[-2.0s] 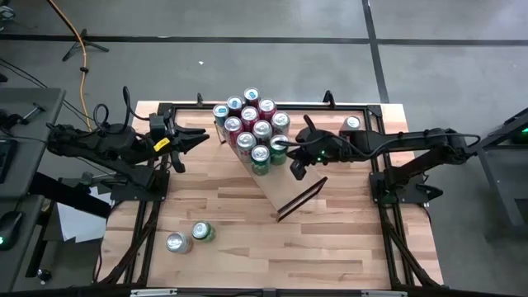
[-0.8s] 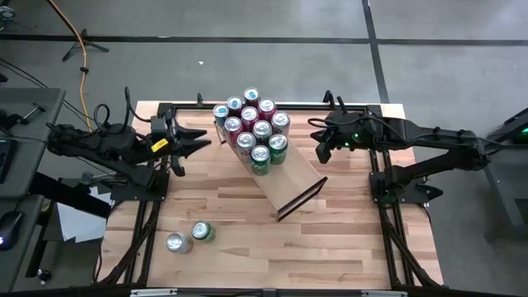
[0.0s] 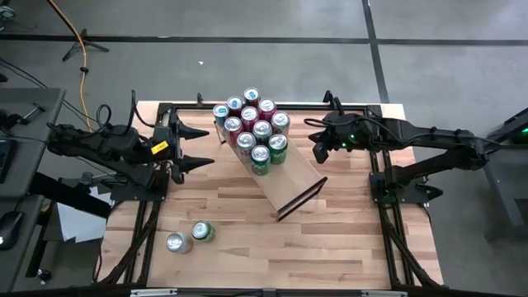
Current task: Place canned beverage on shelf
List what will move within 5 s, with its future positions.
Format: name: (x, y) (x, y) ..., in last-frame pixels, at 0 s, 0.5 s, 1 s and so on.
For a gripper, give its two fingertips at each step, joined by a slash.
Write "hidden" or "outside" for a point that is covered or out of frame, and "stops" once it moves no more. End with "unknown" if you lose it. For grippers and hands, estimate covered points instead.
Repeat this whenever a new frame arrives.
green soda can: (204, 232) (204, 232) (204, 232) (204, 232) (204, 232) (204, 232) hidden hidden (217, 219) (237, 203) (248, 197)
robot's left gripper: (210, 134)/(212, 154) (211, 135)/(213, 156) (214, 141)/(216, 159) (212, 176)/(219, 190) (189, 216)/(199, 230) (191, 219)/(201, 235) (194, 223)/(203, 238) (193, 226)/(198, 236) (205, 207)/(208, 219) (229, 188)/(227, 202) (245, 186)/(242, 199)
robot's right gripper: (309, 137)/(309, 137) (311, 131)/(311, 131) (314, 132)/(315, 132) (321, 138)/(321, 138) (324, 147)/(324, 147) (324, 148)/(324, 148) (324, 148)/(324, 148) (324, 148)/(324, 148) (294, 152)/(295, 151) (283, 186)/(279, 168) (260, 209)/(255, 183)

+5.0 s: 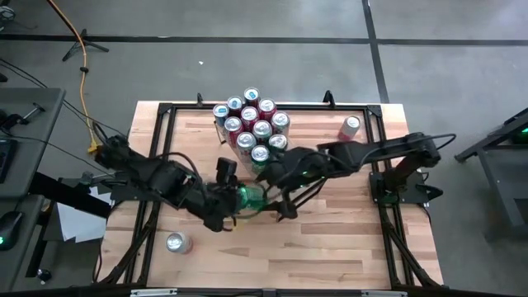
green soda can: (248, 197) (249, 199) (250, 200) (280, 204) (298, 177) (301, 158) (301, 160) (300, 163) stops
robot's left gripper: (245, 186)/(242, 199) (249, 183)/(247, 196) (252, 184)/(248, 200) (227, 172)/(229, 194) (205, 164)/(215, 183) (208, 163)/(219, 181) stops
robot's right gripper: (260, 209)/(255, 183) (254, 213)/(250, 188) (254, 213)/(250, 193) (282, 212)/(277, 192) (294, 191)/(296, 174) (293, 163)/(300, 152) (292, 165)/(299, 152) (289, 170)/(296, 156) (289, 172)/(296, 157) (294, 169)/(301, 154) (294, 169)/(301, 154)

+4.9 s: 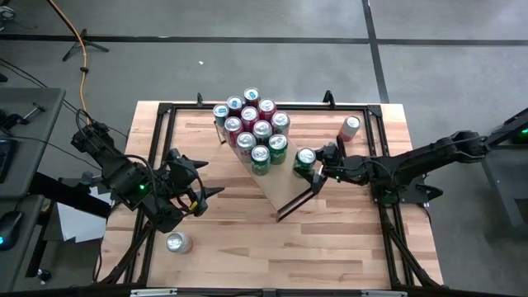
green soda can: (304, 163) (304, 163) (303, 167) (303, 169) (303, 169) (303, 169) (301, 166) (297, 151) (295, 145) stops
robot's left gripper: (209, 164)/(219, 182) (209, 164)/(219, 182) (209, 164)/(219, 182) (209, 161)/(220, 179) (214, 167)/(223, 186) (212, 161)/(219, 181) (211, 157)/(218, 178) (211, 157)/(218, 178) (211, 156)/(218, 176) (203, 151)/(212, 171) (214, 169)/(213, 188)
robot's right gripper: (294, 168)/(301, 154) (294, 168)/(301, 154) (298, 178)/(302, 159) (321, 174)/(322, 159) (327, 182)/(321, 177) (314, 186)/(315, 185) (305, 177)/(305, 177) (301, 158)/(301, 158) (295, 154)/(295, 154) (296, 160)/(296, 160) (294, 147)/(294, 147)

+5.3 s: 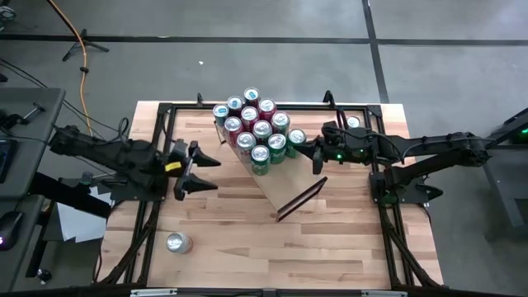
silver and pink can: (179, 243) (179, 243) (179, 243) (179, 243) (179, 243) (179, 243) (182, 242) (192, 232) (217, 216) (243, 199) (261, 186)
robot's left gripper: (221, 166)/(217, 183) (219, 177)/(218, 191) (177, 227)/(182, 246) (169, 227)/(172, 246) (177, 232)/(179, 251) (177, 231)/(179, 250) (174, 236)/(176, 248) (187, 221)/(190, 232) (207, 211)/(209, 223) (236, 183)/(236, 197) (256, 173)/(254, 188)
robot's right gripper: (294, 146)/(294, 146) (293, 150)/(293, 150) (296, 155)/(296, 155) (296, 154)/(296, 154) (296, 154)/(296, 154) (297, 153)/(297, 153) (298, 154)/(298, 154) (298, 155)/(298, 155) (296, 163)/(296, 163) (293, 178)/(290, 166) (282, 190)/(276, 168)

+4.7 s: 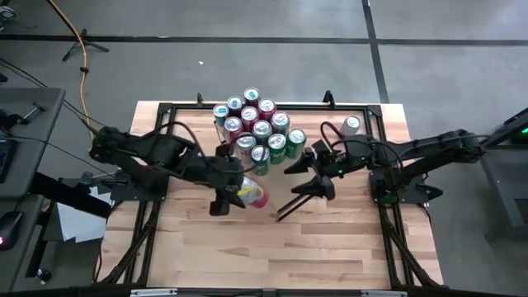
silver and pink can: (252, 192) (264, 183) (269, 180) (272, 184) (274, 186) (281, 190) (298, 196) (289, 175) (279, 153) (270, 139) (267, 137)
robot's left gripper: (245, 179)/(244, 193) (259, 169)/(258, 184) (263, 170)/(261, 184) (270, 174)/(264, 187) (270, 176)/(263, 190) (266, 172)/(260, 187) (247, 174)/(247, 190) (260, 170)/(263, 183) (261, 152)/(266, 165) (253, 131)/(260, 143) (255, 129)/(261, 142)
robot's right gripper: (293, 189)/(285, 173) (275, 187)/(272, 165) (266, 193)/(264, 171) (269, 202)/(263, 181) (270, 202)/(265, 186) (280, 204)/(275, 189) (306, 213)/(302, 197) (281, 189)/(282, 174) (267, 158)/(276, 142) (264, 147)/(274, 130) (259, 148)/(268, 131)

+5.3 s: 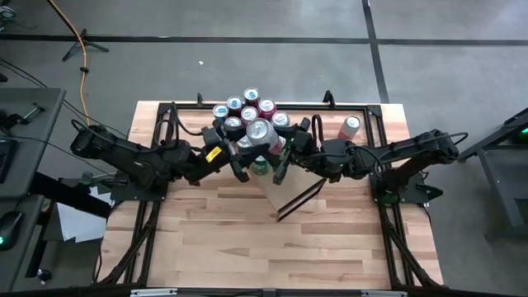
silver and pink can: (265, 137) (263, 137) (261, 137) (249, 141) (251, 161) (256, 169) (260, 166) (262, 165) (280, 172) (295, 177) (282, 170)
robot's left gripper: (257, 126)/(265, 140) (257, 122)/(267, 140) (257, 123)/(262, 131) (242, 120)/(248, 128) (249, 162)/(246, 174) (260, 150)/(259, 161) (262, 150)/(262, 162) (263, 150)/(263, 164) (243, 141)/(243, 158) (229, 139)/(230, 155) (231, 137)/(233, 152)
robot's right gripper: (257, 147)/(267, 129) (255, 150)/(265, 132) (256, 148)/(266, 130) (263, 152)/(274, 127) (272, 182)/(266, 157) (263, 183)/(260, 159) (259, 182)/(256, 160) (258, 181)/(256, 163) (284, 180)/(281, 160) (289, 186)/(289, 170) (273, 180)/(274, 167)

